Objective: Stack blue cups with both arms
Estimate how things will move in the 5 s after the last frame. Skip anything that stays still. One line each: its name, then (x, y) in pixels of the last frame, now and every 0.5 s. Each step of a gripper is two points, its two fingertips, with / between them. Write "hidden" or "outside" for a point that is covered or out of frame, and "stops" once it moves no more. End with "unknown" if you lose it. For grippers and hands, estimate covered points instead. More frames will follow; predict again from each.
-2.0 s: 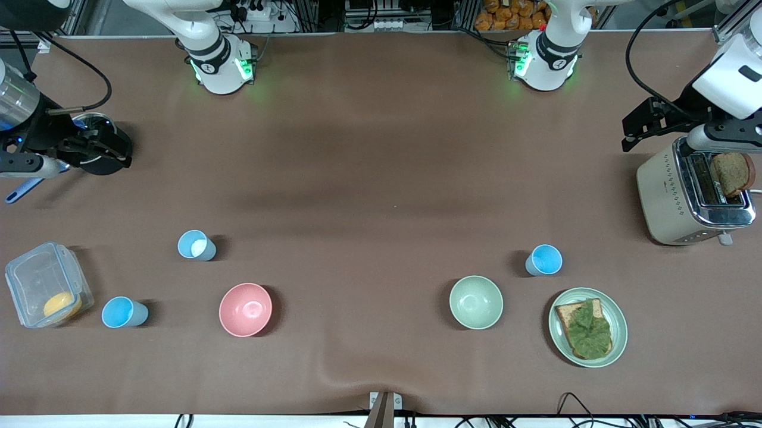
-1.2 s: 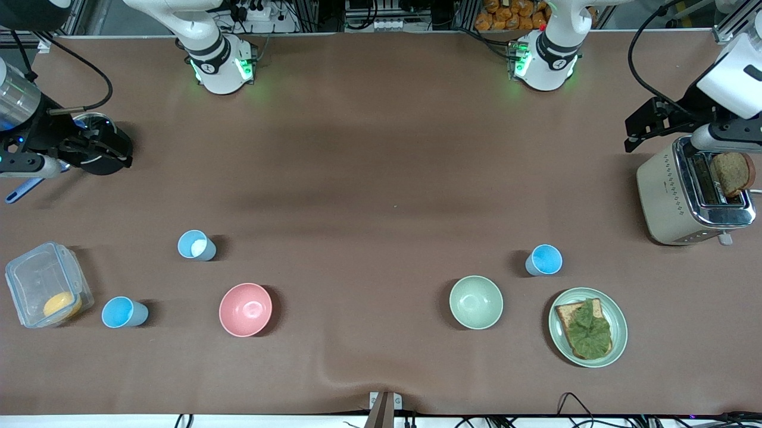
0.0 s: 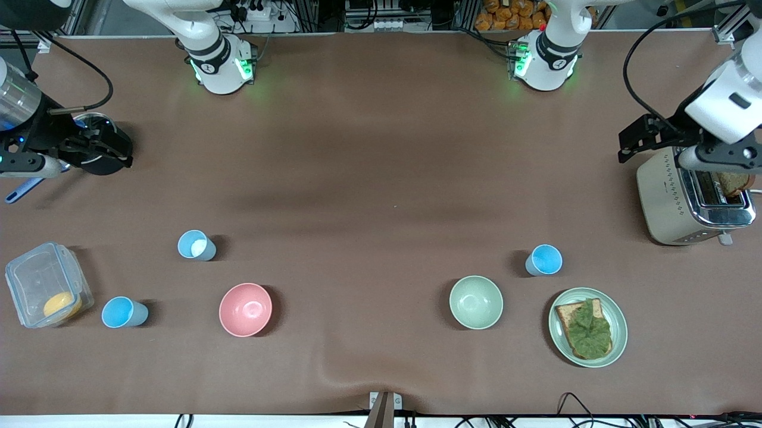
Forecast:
blue cup with white contents: (196, 246) (196, 246) (196, 246) (196, 246) hidden hidden hidden hidden hidden (369, 219) (370, 218)
empty blue cup: (544, 260) (544, 260) (544, 260) (544, 260) (544, 260) (543, 261) (547, 266) (551, 272) (549, 273) (547, 275) (511, 259)
robot's left gripper: (621, 160)/(673, 164) (609, 190)/(654, 191) (593, 217)/(634, 218) (574, 238)/(611, 239) (559, 253)/(593, 254) (548, 266)/(580, 266) (544, 268)/(563, 268) (561, 275)/(562, 275) (571, 279)/(572, 278) (560, 277)/(561, 277) (532, 262)/(533, 262)
robot's right gripper: (83, 163)/(129, 163) (96, 161)/(142, 159) (131, 189)/(172, 188) (178, 240)/(213, 238) (195, 243)/(226, 240) (213, 245)/(217, 245) (219, 241)/(220, 241) (308, 218)/(309, 219) (369, 219)/(370, 219) (375, 220)/(377, 221) (369, 216)/(392, 225)

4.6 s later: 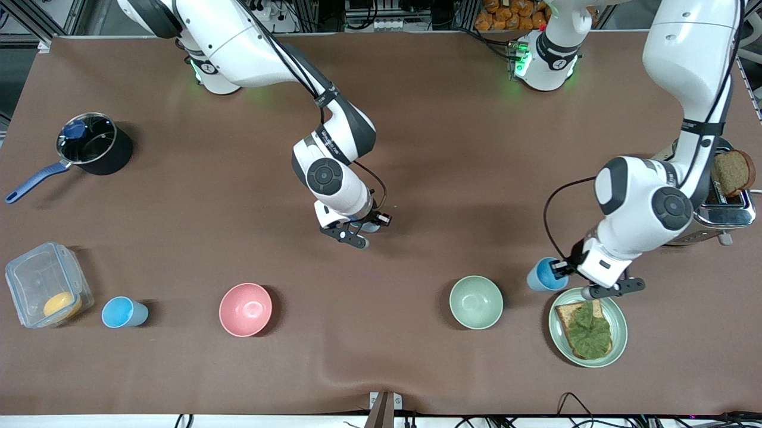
empty blue cup: (547, 275) (506, 257) (466, 239) (420, 219) (385, 208) (371, 209) stops
robot's left gripper: (556, 277)/(557, 276) (530, 261)/(531, 261) (493, 248)/(494, 248) (428, 219)/(429, 219) (396, 205)/(397, 204) (383, 209)/(384, 209) (380, 208)/(381, 207) (373, 215)/(392, 212) (432, 240)/(469, 227) (523, 248)/(563, 234) (573, 211)/(618, 204)
robot's right gripper: (374, 220)/(378, 221) (368, 215)/(393, 224) (300, 211)/(334, 222) (160, 207)/(203, 204) (104, 164)/(150, 160) (98, 177)/(143, 169) (86, 156)/(133, 148) (78, 153)/(127, 145) stops

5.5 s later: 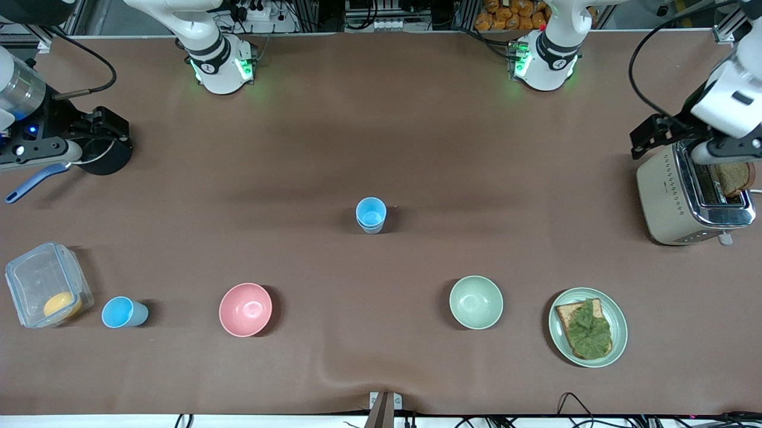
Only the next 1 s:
robot's left gripper: (633, 158)/(683, 155) (640, 148)/(692, 147) (653, 137)/(704, 138)

